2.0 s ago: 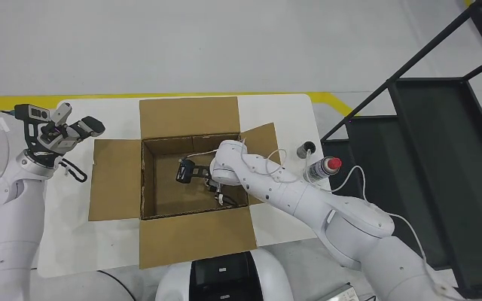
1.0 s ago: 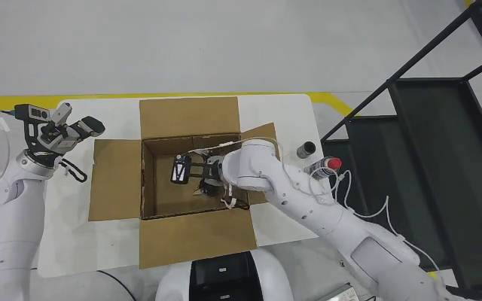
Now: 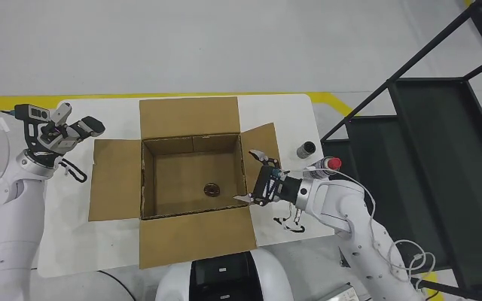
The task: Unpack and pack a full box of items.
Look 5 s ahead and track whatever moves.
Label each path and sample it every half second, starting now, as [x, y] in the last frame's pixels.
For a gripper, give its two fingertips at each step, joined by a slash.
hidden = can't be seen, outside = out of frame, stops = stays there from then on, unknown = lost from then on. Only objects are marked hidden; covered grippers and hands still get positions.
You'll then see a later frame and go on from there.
blue spray can with red cap: [321, 169] hidden [321, 169] [321, 169] [321, 169] [322, 168] [323, 166] [324, 164] [305, 164] [273, 166] [253, 166]
robot's right gripper: [233, 201]/[251, 150] [263, 184]/[286, 136] [328, 167]/[363, 147] [327, 165]/[364, 149] [319, 170]/[354, 158] [309, 175]/[341, 162] [304, 175]/[334, 162] [308, 166]/[323, 159] [322, 160]/[338, 144] [260, 181]/[267, 153] [241, 177]/[245, 154]

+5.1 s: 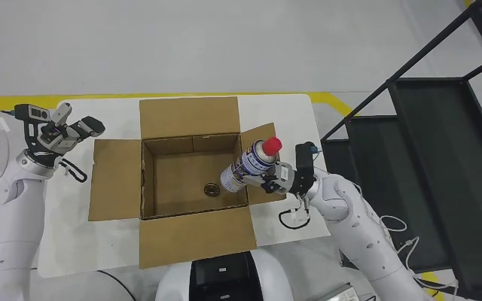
blue spray can with red cap: [249, 166] [228, 168] [207, 170] [197, 176] [190, 179] [177, 184] stops
robot's right gripper: [241, 177]/[245, 154] [233, 170]/[237, 147] [198, 170]/[209, 159] [183, 185]/[198, 177] [181, 182]/[199, 175] [159, 176]/[185, 160] [197, 176]/[210, 143] [280, 144]/[306, 123] [294, 146]/[324, 141] [295, 146]/[327, 142] [296, 146]/[329, 142]

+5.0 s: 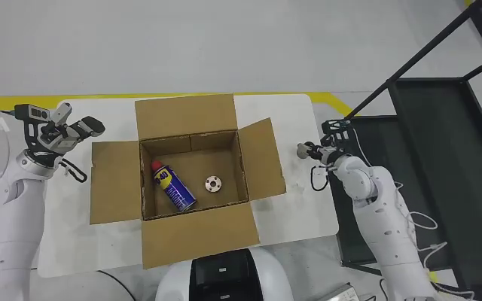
hollow metal cylinder: [306, 150] [306, 150] [306, 150] [309, 146] [297, 126] [247, 142] [229, 154] [208, 163] [194, 171] stops
robot's right gripper: [296, 146]/[329, 142] [293, 144]/[328, 143] [297, 144]/[320, 144] [303, 140]/[318, 140] [292, 108]/[312, 104] [228, 141]/[245, 127] [221, 148]/[237, 134] [194, 161]/[206, 144] [183, 172]/[193, 157] [181, 175]/[195, 152] [169, 176]/[193, 138]

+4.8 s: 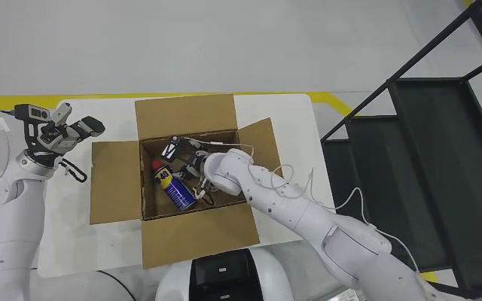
robot's left gripper: [101, 119]/[65, 106] [101, 133]/[68, 116] [85, 148]/[60, 135] [84, 151]/[73, 137] [106, 150]/[72, 141] [143, 146]/[121, 135] [149, 149]/[143, 141] [148, 151]/[147, 146] [138, 138]/[112, 131] [105, 122]/[64, 115] [99, 121]/[68, 111]
robot's right gripper: [172, 178]/[195, 143] [190, 179]/[214, 136] [205, 179]/[226, 133] [215, 174]/[235, 133] [278, 154]/[298, 140] [249, 178]/[252, 155] [205, 193]/[216, 172] [205, 192]/[224, 171] [237, 202]/[249, 176] [245, 240]/[256, 220] [240, 247]/[235, 216]

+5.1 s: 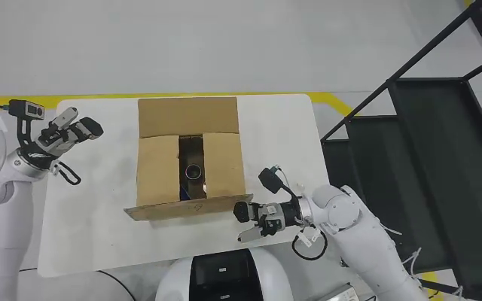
cardboard box: [191, 166] [190, 164] [190, 164] [190, 164] [190, 168] [191, 174] stops
robot's left gripper: [100, 121]/[72, 110] [97, 112]/[84, 100] [109, 101]/[111, 86] [132, 104]/[133, 85] [144, 117]/[129, 93] [148, 138]/[131, 119] [154, 156]/[148, 141] [153, 169]/[153, 157] [151, 176]/[153, 166] stops
robot's right gripper: [241, 242]/[235, 211] [228, 211]/[228, 187] [219, 216]/[220, 189] [222, 218]/[222, 191] [219, 217]/[220, 191] [217, 212]/[220, 187] [211, 196]/[221, 175] [208, 188]/[221, 171] [210, 188]/[223, 167] [241, 207]/[253, 189] [237, 208]/[251, 197]

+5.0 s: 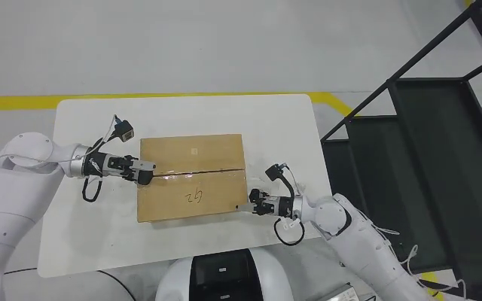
cardboard box: [192, 178] [192, 178] [192, 178] [192, 178] [192, 178] [192, 178] [192, 178] [189, 179] [182, 182] stops
robot's left gripper: [151, 176]/[153, 166] [151, 176]/[153, 166] [151, 176]/[153, 166] [151, 176]/[153, 166] [151, 176]/[153, 166] [151, 176]/[153, 166] [151, 176]/[153, 166] [151, 176]/[153, 166] [151, 176]/[153, 166] [151, 176]/[153, 166] [138, 158]/[129, 144]
robot's right gripper: [237, 208]/[251, 197] [233, 188]/[247, 174] [233, 187]/[251, 166] [228, 192]/[247, 163] [213, 189]/[232, 160] [207, 192]/[224, 163] [207, 178]/[222, 158] [212, 167]/[212, 167] [198, 172]/[198, 172] [197, 177]/[197, 176] [189, 188]/[204, 166]

